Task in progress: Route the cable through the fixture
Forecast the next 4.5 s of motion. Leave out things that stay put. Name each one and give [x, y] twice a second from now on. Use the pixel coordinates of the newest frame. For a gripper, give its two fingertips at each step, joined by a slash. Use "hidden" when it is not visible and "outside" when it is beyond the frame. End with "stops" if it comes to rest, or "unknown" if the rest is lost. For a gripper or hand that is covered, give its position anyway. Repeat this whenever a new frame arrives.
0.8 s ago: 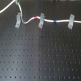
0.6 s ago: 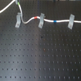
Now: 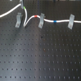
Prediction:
white cable with colored tape: [34, 17] [33, 17] [33, 17] [33, 17] [33, 17] [33, 18] stops
robot gripper: [23, 9]/[23, 7] [24, 10]/[25, 9] [23, 11]/[23, 9] [21, 12]/[21, 10] [19, 13]/[20, 11] [19, 13]/[20, 12] [16, 12]/[17, 11] [17, 13]/[17, 12] [17, 14]/[17, 13] [18, 15]/[18, 14]

